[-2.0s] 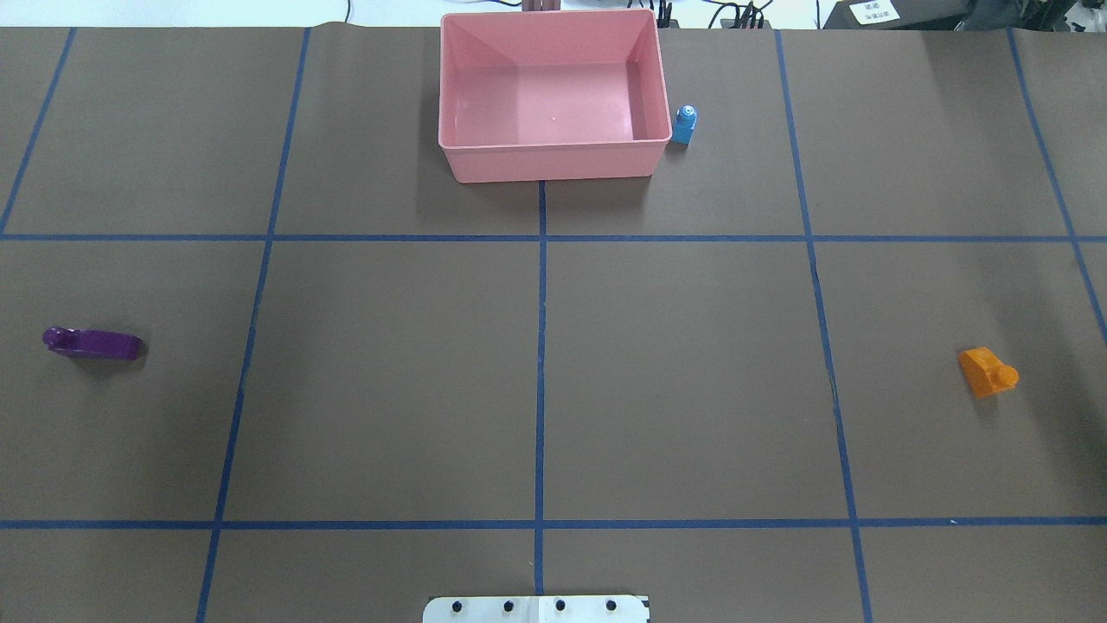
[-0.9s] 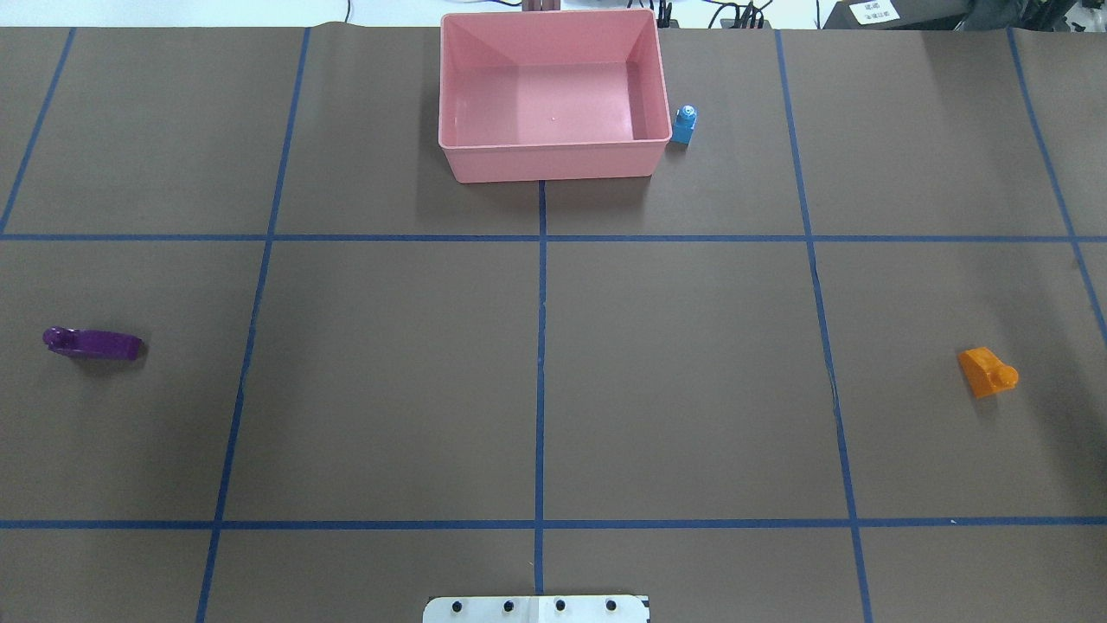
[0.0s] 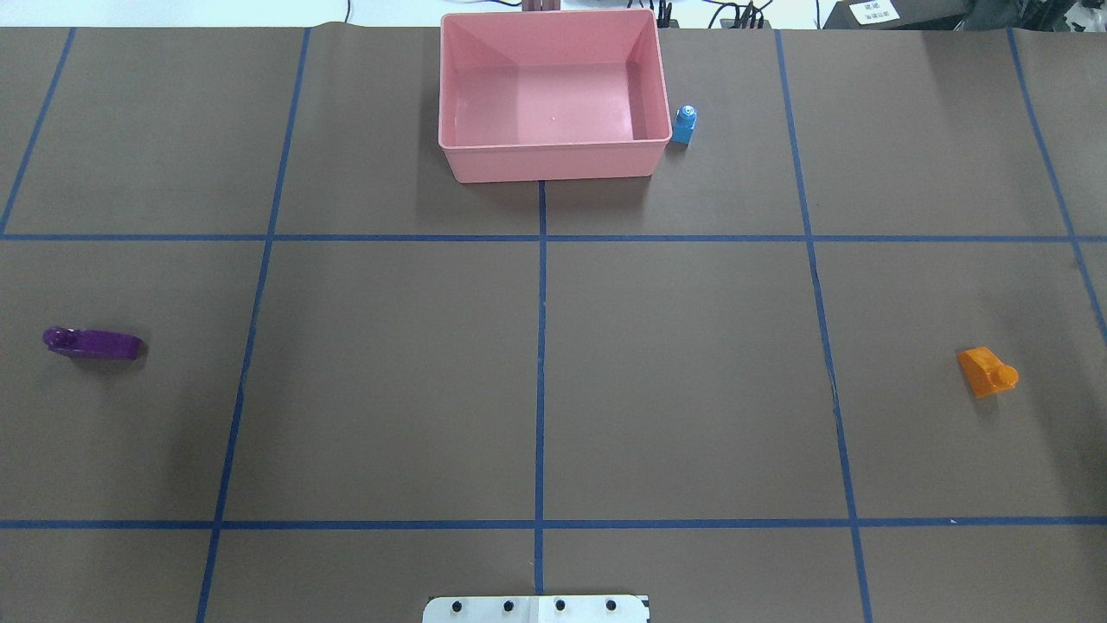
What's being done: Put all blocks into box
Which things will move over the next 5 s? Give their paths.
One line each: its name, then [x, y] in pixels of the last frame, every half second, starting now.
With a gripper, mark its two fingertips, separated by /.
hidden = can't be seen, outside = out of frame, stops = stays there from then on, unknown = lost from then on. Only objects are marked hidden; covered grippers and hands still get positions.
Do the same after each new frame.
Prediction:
green block: hidden hidden hidden hidden hidden hidden hidden hidden hidden [1000, 244] [959, 217]
robot's left gripper: outside outside outside outside outside outside outside/[13, 360] outside outside outside outside
robot's right gripper: outside outside outside outside outside outside outside outside outside [1006, 253]/[1026, 255] [945, 217]/[966, 220]

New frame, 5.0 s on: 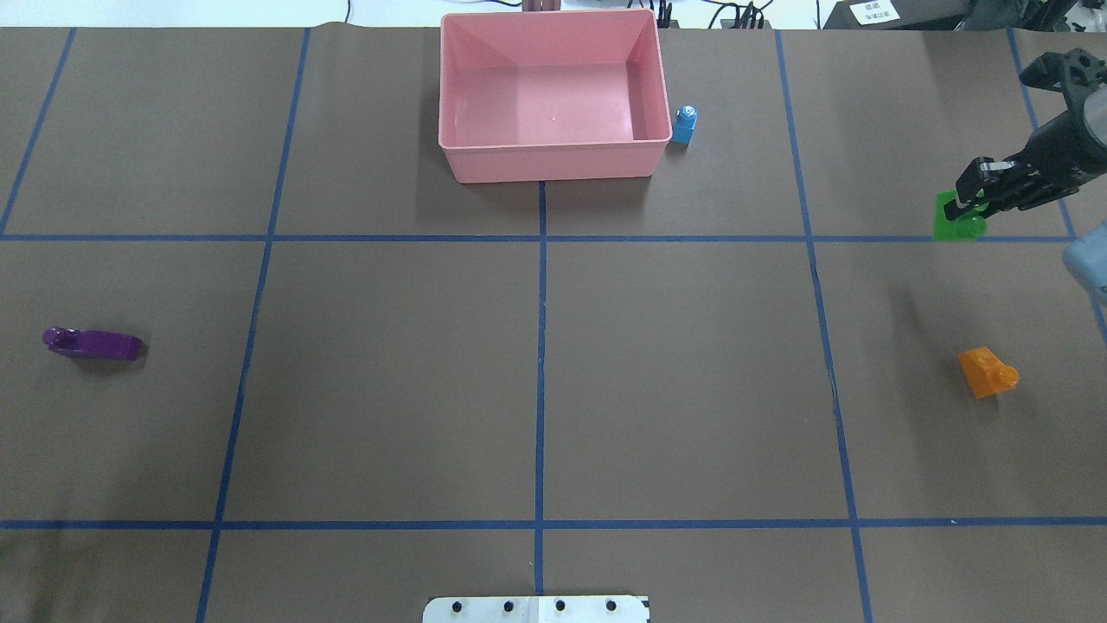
green block: [958, 216] [931, 184] [831, 92] [704, 37] [633, 51] [612, 125] [619, 130] stops
long blue block: hidden hidden hidden hidden [126, 442] [276, 235] [378, 140] [458, 72] [465, 98] [467, 109] [467, 109]
robot's left gripper: outside outside outside outside [128, 431]/[141, 446] [272, 213]/[290, 222] [389, 69]/[409, 72] [459, 40]/[480, 41] [460, 19]/[504, 22] outside [357, 1]/outside
robot's right gripper: [945, 217]/[966, 219] [917, 184]/[939, 187] [814, 84]/[838, 91] [681, 26]/[705, 36] [618, 34]/[640, 47] [590, 49]/[634, 76] [632, 44]/[691, 77] [820, 92]/[878, 114] [966, 239]/[1025, 249] [978, 313]/[1036, 321] [955, 355]/[1011, 358]

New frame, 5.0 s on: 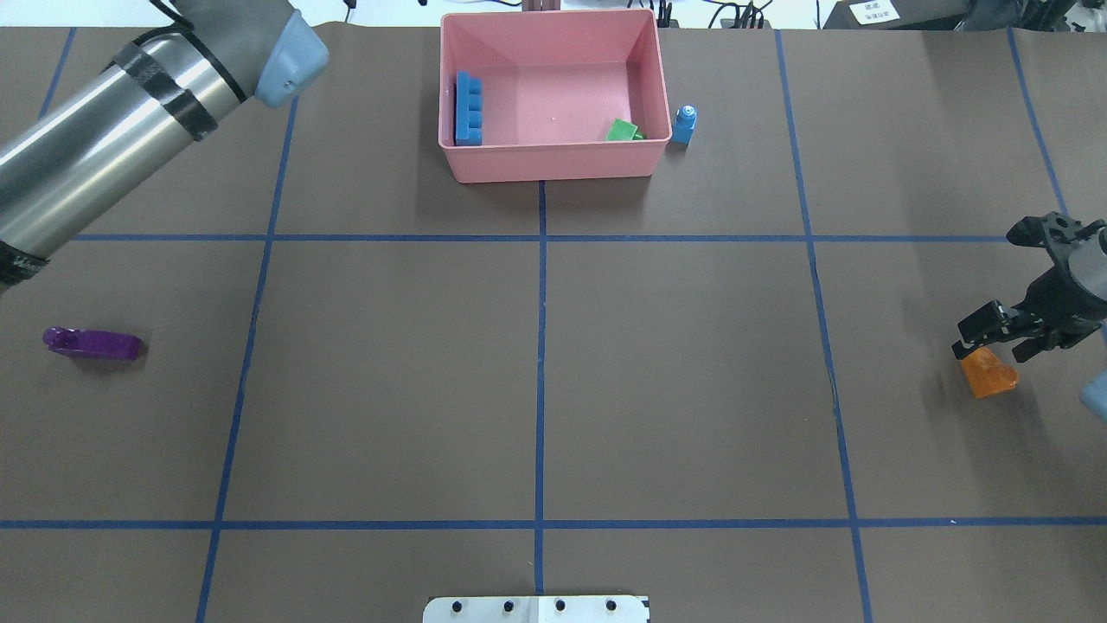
orange block: [988, 372] [982, 367] [940, 326] [798, 151] [664, 44] [591, 62] [548, 120] [533, 126] stops
purple block: [93, 343] [93, 343] [93, 343] [93, 343] [93, 343] [93, 343] [93, 343] [108, 322] [137, 280] [248, 145] [385, 62]
robot's left gripper: [355, 1]/outside [228, 35]/[286, 49] [101, 128]/[137, 170] [36, 201]/[56, 254] [42, 247]/[54, 302] [73, 304]/[72, 363] [81, 310]/[78, 367] [83, 321]/[81, 360] [109, 289]/[113, 310] [215, 149]/[232, 165] [395, 47]/[419, 54]
robot's right gripper: [954, 355]/[1010, 359] [966, 382]/[1004, 382] [925, 340]/[945, 341] [778, 154]/[802, 160] [636, 44]/[658, 55] [580, 54]/[602, 66] [561, 34]/[619, 65] outside/[692, 26] [738, 46]/[795, 65] [729, 82]/[785, 98] [703, 97]/[759, 110]

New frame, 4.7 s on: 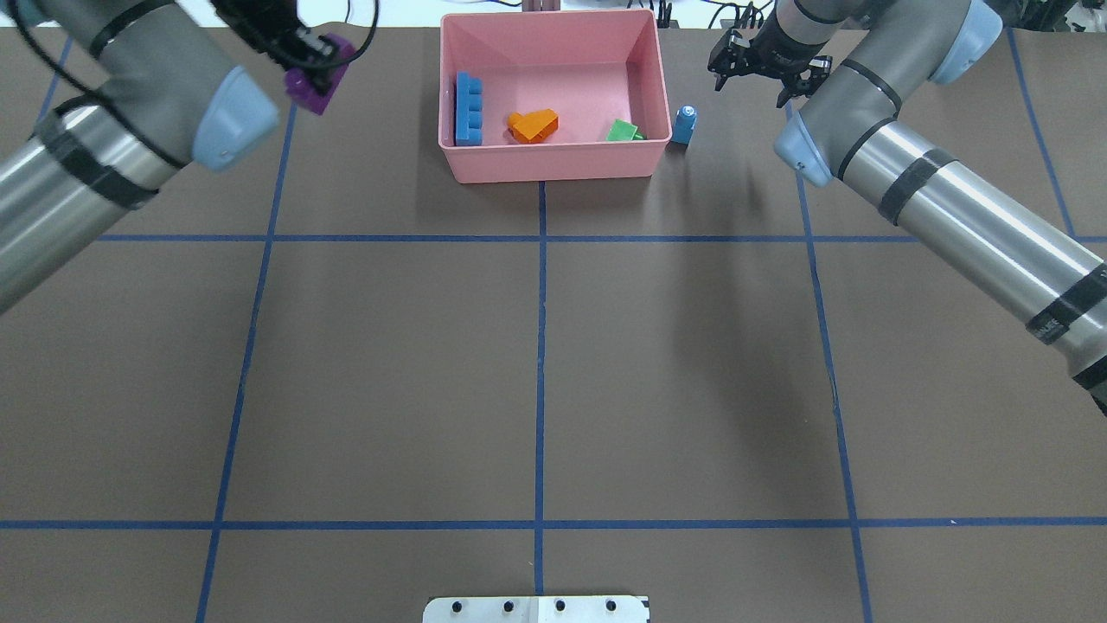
purple block: [318, 73] [446, 52] [472, 70] [488, 91] [502, 107] [502, 107] [499, 106] [490, 103] stops
small blue block: [685, 125] [685, 125] [685, 125] [685, 125] [685, 125] [688, 128] [688, 130] [688, 130] [688, 129] [685, 109] [681, 50]
robot's left gripper: [295, 85]/[317, 97] [440, 43]/[464, 48] [479, 60]/[501, 65] [473, 60]/[515, 70] [464, 56]/[523, 70] [465, 55]/[524, 70] [465, 55]/[524, 70] [465, 55]/[524, 69] [466, 53]/[525, 67] [431, 4]/[493, 16] [297, 10]/[358, 27]
robot's right gripper: [718, 89]/[774, 104] [695, 95]/[751, 108] [685, 99]/[740, 111] [679, 105]/[734, 117] [680, 101]/[734, 116] [687, 109]/[741, 123] [676, 112]/[729, 125] [661, 113]/[715, 126] [662, 123]/[709, 134] [678, 119]/[698, 124] [676, 58]/[696, 65]

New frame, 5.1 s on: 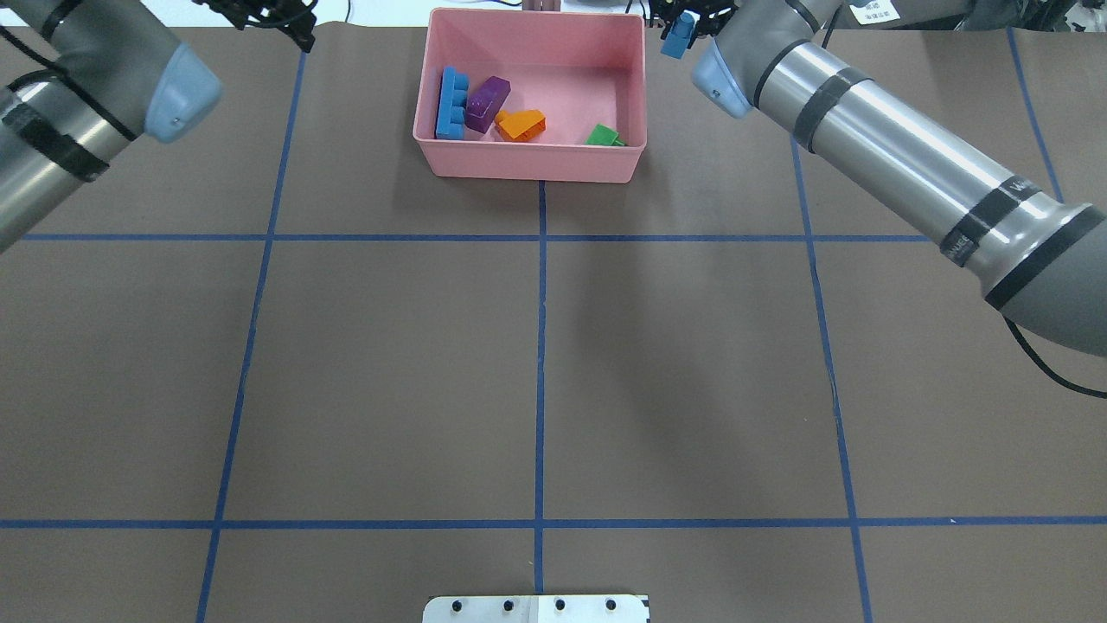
small blue block: [680, 33] [621, 46] [604, 106] stops
robot's left gripper: [253, 23]/[314, 44] [174, 48]/[236, 74] [65, 97]/[130, 121] outside outside outside outside outside outside stops
robot's right gripper: [664, 39]/[685, 46] [601, 40]/[625, 50] [615, 40]/[673, 68] [809, 62]/[876, 86] [1063, 189]/outside outside outside outside outside outside outside

